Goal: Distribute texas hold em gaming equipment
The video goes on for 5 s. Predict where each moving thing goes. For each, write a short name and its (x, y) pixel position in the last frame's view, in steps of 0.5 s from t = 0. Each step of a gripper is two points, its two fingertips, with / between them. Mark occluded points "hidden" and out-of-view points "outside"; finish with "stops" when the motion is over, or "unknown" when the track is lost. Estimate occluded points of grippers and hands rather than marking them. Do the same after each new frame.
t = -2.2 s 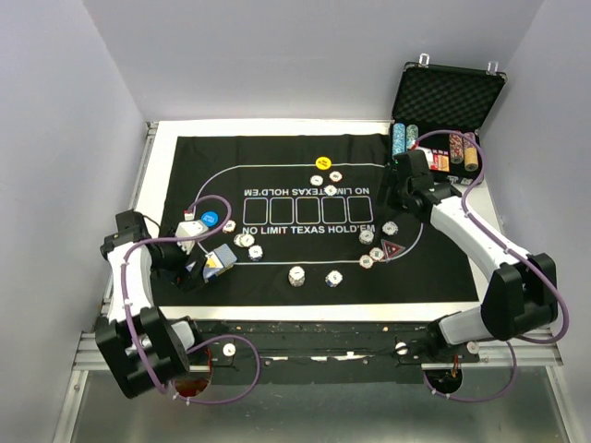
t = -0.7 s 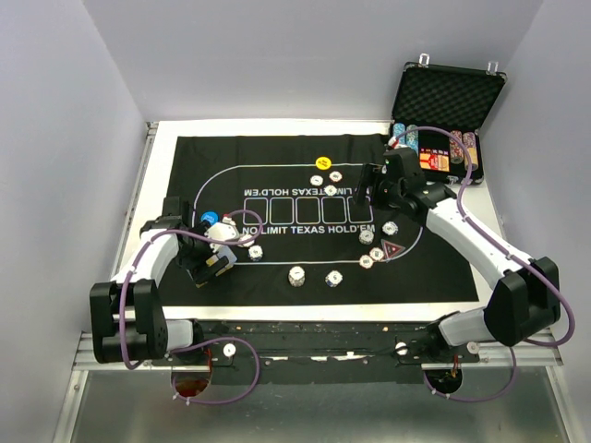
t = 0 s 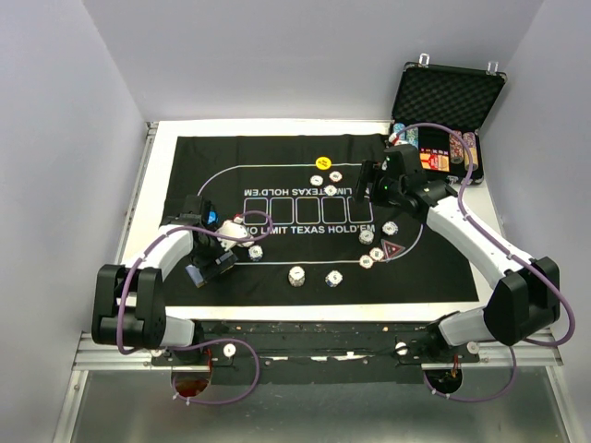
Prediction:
card deck in box: (211, 268) (211, 268) (217, 247) (238, 247) (242, 244) (244, 243) stops
robot's left gripper: (202, 255)/(215, 277) (203, 258)/(214, 276) (213, 234)/(222, 255) (232, 237)/(238, 259) (237, 236)/(243, 258) (239, 233)/(245, 256) (239, 233)/(245, 255) (238, 227)/(246, 253) (227, 197)/(244, 229) (233, 225)/(245, 256) (237, 227)/(244, 257)
robot's right gripper: (355, 194)/(381, 198) (355, 189)/(381, 193) (312, 208)/(334, 211) (272, 225)/(286, 228) (258, 238)/(272, 242) (249, 238)/(261, 243) (246, 235)/(252, 239) (249, 235)/(251, 236) (259, 234)/(260, 236) (258, 229)/(259, 231) (258, 229)/(259, 231)

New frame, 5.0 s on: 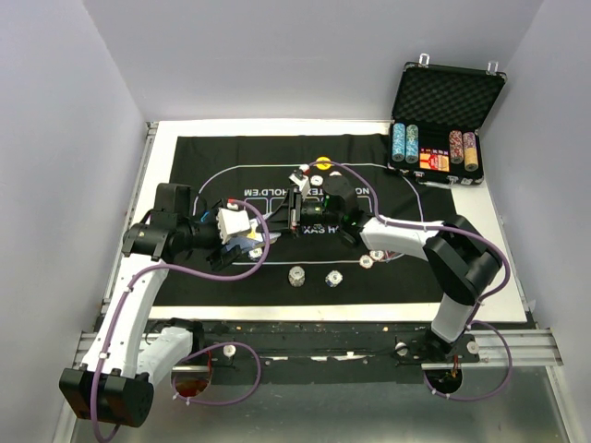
robot's left gripper: (237, 227)/(244, 257) (237, 229)/(243, 256) (235, 232)/(241, 257) (231, 236)/(238, 260) (229, 244)/(235, 268) (227, 245)/(233, 269) (223, 242)/(230, 266) stops
robot's right gripper: (258, 229)/(259, 231) (256, 230)/(258, 232) (254, 232)/(255, 234) (246, 231)/(251, 237) (257, 232)/(265, 238) (262, 233)/(270, 237) (253, 244)/(259, 246) (256, 245)/(260, 246) (264, 239)/(268, 240) (274, 230)/(277, 231) (273, 232)/(281, 237)

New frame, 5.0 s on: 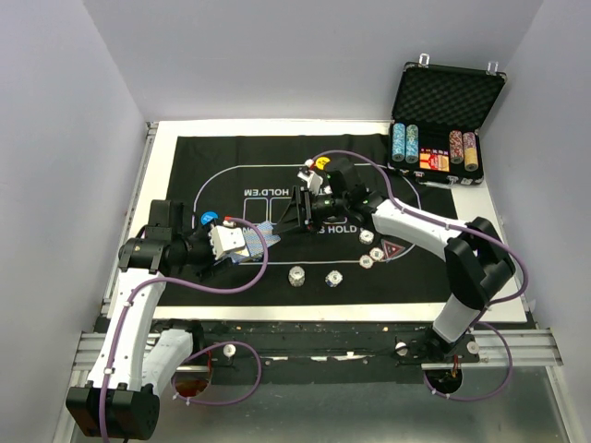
blue-backed playing card: (260, 237) (259, 237) (259, 237) (260, 236) (273, 220) (264, 197) (244, 190) (228, 199) stops
robot's right gripper: (273, 232)/(281, 236) (269, 232)/(273, 235) (268, 237)/(270, 238) (270, 236)/(270, 236) (284, 220)/(284, 220) (277, 195)/(277, 195) (253, 190)/(253, 190) (235, 202)/(235, 202) (235, 199)/(247, 206) (260, 191)/(278, 200) (264, 212)/(281, 217)

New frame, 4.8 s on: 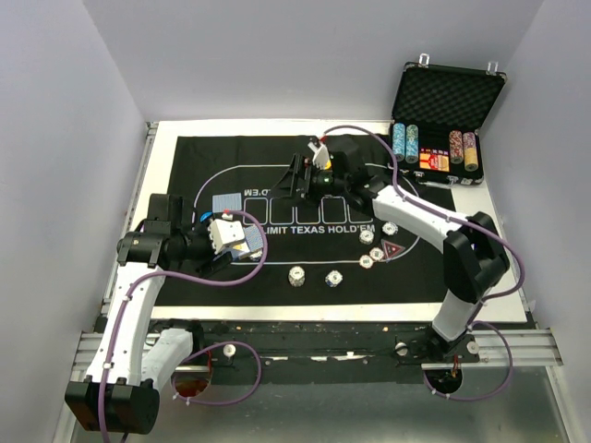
blue-backed playing card: (247, 240) (247, 240) (249, 240) (255, 237) (258, 235) (258, 234) (258, 234) (262, 230) (271, 221) (280, 197) (285, 170)
robot's right gripper: (268, 196)/(285, 204) (256, 230)/(273, 232) (256, 235)/(267, 236) (264, 230)/(270, 232) (271, 224)/(273, 225) (267, 224)/(277, 229) (266, 232)/(269, 233) (272, 228)/(273, 228) (285, 214)/(285, 214) (292, 200)/(292, 200) (294, 155)/(294, 155)

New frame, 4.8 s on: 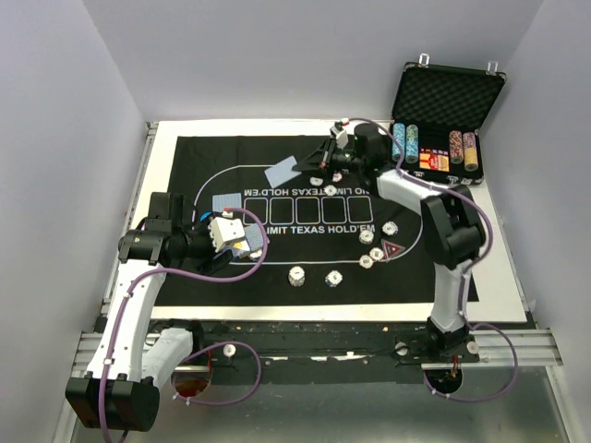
blue-backed playing card: (283, 172) (290, 168) (293, 166) stops
blue-backed playing card: (250, 238) (249, 236) (248, 236) (248, 236) (248, 236) (248, 236) (248, 236) (250, 235) (259, 230) (263, 229) (265, 225)
robot's right gripper: (294, 169)/(294, 169) (299, 163)/(299, 163) (306, 165)/(307, 166) (306, 162)/(314, 169) (298, 175)/(316, 183) (259, 226)/(276, 228) (255, 238)/(267, 239) (257, 236)/(262, 236) (269, 229)/(272, 230) (274, 230)/(278, 231) (273, 224)/(277, 224)

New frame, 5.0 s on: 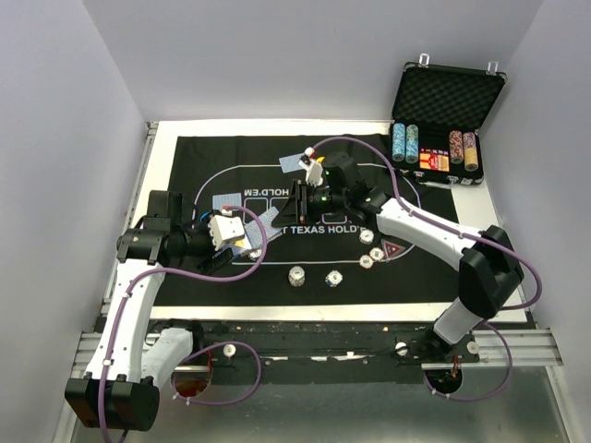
blue-backed playing card: (265, 225) (267, 224) (268, 224) (272, 219) (287, 204) (321, 233) (333, 244) (339, 248) stops
robot's right gripper: (273, 224)/(277, 224) (276, 216)/(280, 217) (280, 217)/(280, 217) (281, 213)/(281, 213) (301, 198)/(301, 198) (333, 226)/(333, 226) (343, 237)/(343, 237) (353, 243)/(360, 245) (340, 213)/(358, 220) (281, 208)/(301, 212) (265, 225)/(280, 226)

